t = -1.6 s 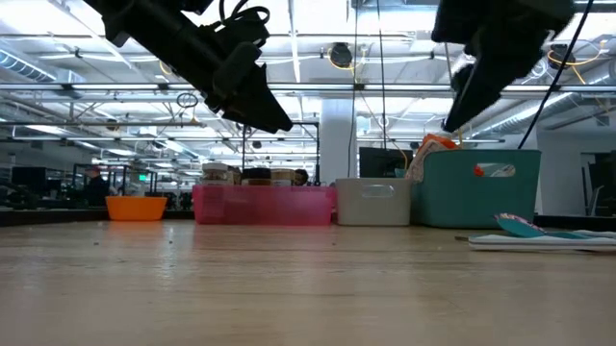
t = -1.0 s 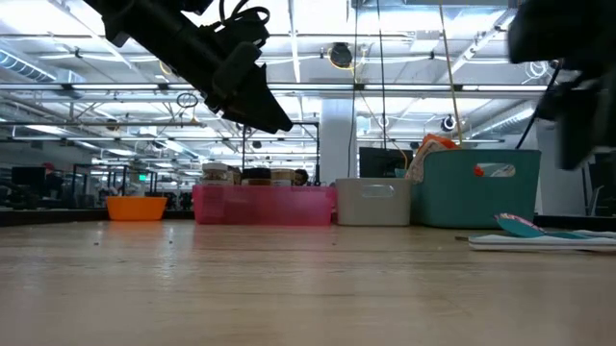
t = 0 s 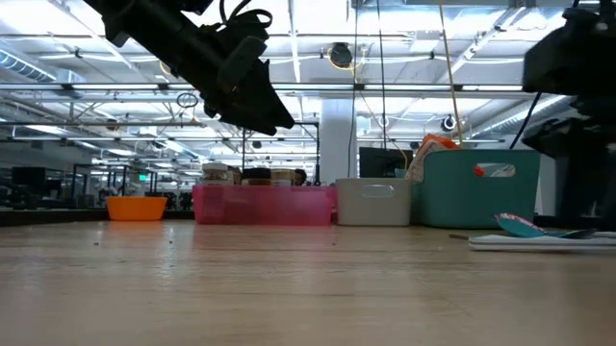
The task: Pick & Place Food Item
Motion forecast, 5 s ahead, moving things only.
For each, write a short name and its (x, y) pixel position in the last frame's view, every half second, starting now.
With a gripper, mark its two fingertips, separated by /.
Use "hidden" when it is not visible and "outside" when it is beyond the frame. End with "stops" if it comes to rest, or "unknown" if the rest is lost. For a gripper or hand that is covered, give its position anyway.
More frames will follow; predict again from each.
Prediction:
white-handled metal spoon: (574, 243) (572, 239) (571, 235) (536, 168) (457, 78) (381, 65) (366, 62) (359, 51) (359, 47) (363, 51) (356, 57)
dark copper-coloured spoon: (524, 236) (520, 237) (515, 237) (510, 236) stops
robot's left gripper: (277, 131)/(293, 123) (276, 131)/(292, 123) (277, 131)/(293, 123) (277, 131)/(293, 123) (304, 95)/(319, 73) (318, 53)/(332, 26) (336, 63)/(354, 37) (372, 82)/(393, 59) (371, 94)/(391, 80) (378, 88)/(380, 86) (371, 99)/(372, 99)
robot's right gripper: (596, 198)/(560, 201) (524, 222)/(496, 220) (511, 237)/(505, 236) (479, 167)/(476, 168) (395, 33)/(394, 36) (351, 22)/(353, 24) (336, 17)/(337, 19) outside/(342, 1) outside (344, 2)/(346, 3) outside

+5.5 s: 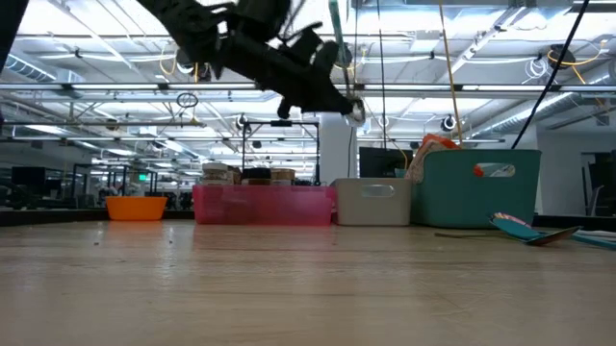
white-handled metal spoon: (346, 62) (363, 113) (366, 143) hidden hidden hidden hidden hidden hidden hidden hidden
robot's left gripper: (351, 105)/(351, 105) (364, 144)/(364, 144) (366, 175)/(367, 175) (364, 177)/(369, 174) (363, 177)/(369, 174) (369, 146)/(384, 137) (356, 113)/(366, 91) (276, 67)/(281, 46) (247, 98)/(258, 89) (244, 101)/(256, 93) (243, 108)/(254, 101)
robot's right gripper: outside (410, 4)/(413, 6) (410, 4)/(413, 5) (410, 4)/(413, 5) (410, 4)/(413, 5) (410, 4)/(413, 5) (418, 16)/(421, 18) outside (401, 97)/(411, 100) (415, 141)/(427, 145) (415, 157)/(427, 162)

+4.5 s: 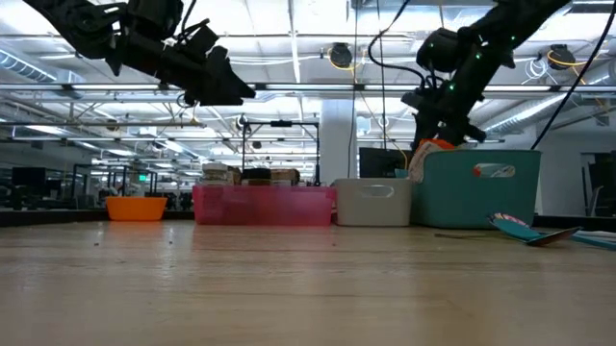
robot's left gripper: (244, 101)/(256, 93) (243, 108)/(254, 101) (243, 108)/(254, 100) (243, 107)/(254, 99) (243, 107)/(255, 97) (243, 107)/(255, 97) (242, 108)/(255, 98) (242, 108)/(255, 98) (242, 109)/(255, 97) (240, 114)/(254, 100) (240, 115)/(254, 100)
robot's right gripper: (415, 141)/(427, 145) (415, 157)/(427, 162) (403, 153)/(411, 157) (378, 122)/(379, 122) (371, 115)/(372, 116) (365, 139)/(365, 139) (358, 129)/(361, 132) (400, 92)/(404, 99) (428, 110)/(430, 118) (494, 168)/(499, 172) (491, 184)/(500, 185)

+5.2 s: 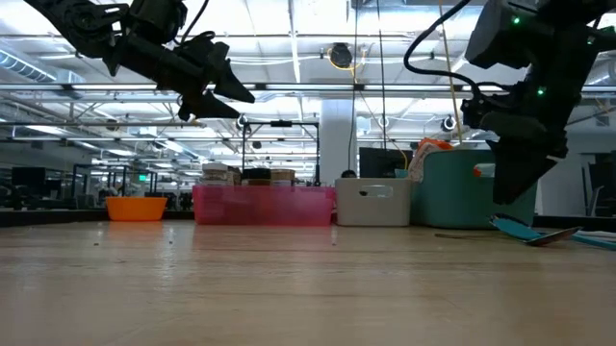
white-handled metal spoon: (570, 232) (565, 231) (561, 231) stops
teal spoon: (558, 234) (552, 234) (546, 235) stops
robot's right gripper: (491, 186)/(499, 186) (497, 207)/(504, 210) (466, 187)/(469, 193) (484, 177)/(490, 181) (493, 193)/(501, 195) (489, 205)/(497, 210) (484, 197)/(489, 204) (528, 208)/(522, 212) (526, 212)/(522, 213) (481, 175)/(479, 179) (401, 39)/(393, 59)

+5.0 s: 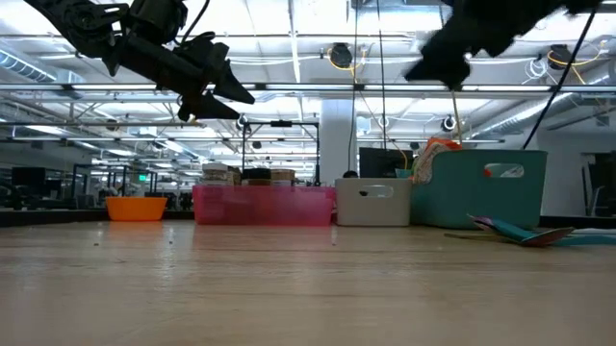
white-handled metal spoon: (556, 230) (556, 230) (556, 230) (556, 230) (533, 210) (503, 184) (425, 127) (387, 103) (376, 106) (374, 108) (372, 109)
robot's left gripper: (241, 115)/(255, 100) (242, 115)/(255, 100) (242, 115)/(255, 100) (242, 115)/(255, 100) (242, 115)/(255, 100) (242, 115)/(255, 100) (244, 111)/(258, 93) (275, 79)/(284, 54) (332, 63)/(345, 43) (336, 79)/(352, 64) (344, 69)/(348, 64)
robot's right gripper: (402, 36)/(393, 58) (552, 159)/(536, 162) (606, 214)/(591, 212) (598, 219)/(594, 218) (585, 200)/(584, 200) (526, 180)/(525, 180) (448, 144)/(449, 144) (398, 109)/(399, 109) (388, 119)/(389, 119) stops

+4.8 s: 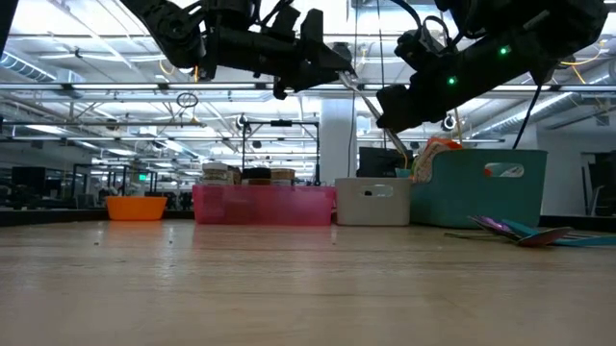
white-handled metal spoon: (373, 109) (370, 110) (363, 114) (351, 132) (357, 170) (362, 174) hidden hidden hidden hidden hidden
robot's left gripper: (339, 74)/(348, 64) (344, 70)/(345, 70) (349, 64)/(350, 64) (337, 93)/(337, 93) (353, 129)/(353, 129) (358, 131)/(359, 131) (356, 130)/(360, 132) (347, 120)/(360, 127) (342, 95)/(352, 90) (306, 112)/(311, 97) (246, 95)/(250, 80)
robot's right gripper: (386, 118)/(387, 117) (383, 118)/(384, 118) (371, 102)/(381, 104) (401, 50)/(409, 57) (405, 60)/(412, 65) (405, 60)/(412, 65) (405, 60)/(412, 65) (404, 60)/(412, 65) (405, 63)/(412, 68) (405, 63)/(412, 68) (408, 72)/(415, 78)

